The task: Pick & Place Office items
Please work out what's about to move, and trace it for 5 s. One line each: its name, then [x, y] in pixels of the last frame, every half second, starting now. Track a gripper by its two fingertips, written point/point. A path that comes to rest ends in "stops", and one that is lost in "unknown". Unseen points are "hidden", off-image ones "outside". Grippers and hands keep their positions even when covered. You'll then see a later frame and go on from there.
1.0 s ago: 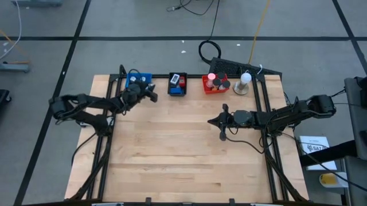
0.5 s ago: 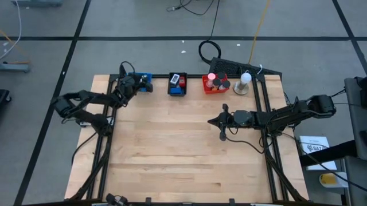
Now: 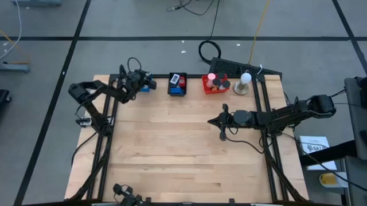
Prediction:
robot's left gripper: [148, 73]/[152, 74] [147, 72]/[153, 75] [149, 77]/[152, 79] [161, 97]/[161, 97] [156, 107]/[156, 107] [152, 108]/[152, 108] [148, 107]/[148, 107] [144, 104]/[144, 104] [140, 99]/[140, 100] stops
robot's right gripper: [207, 121]/[207, 121] [207, 121]/[207, 121] [207, 121]/[207, 121] [210, 120]/[210, 120] [222, 115]/[222, 115] [229, 111]/[229, 111] [232, 107]/[232, 107] stops

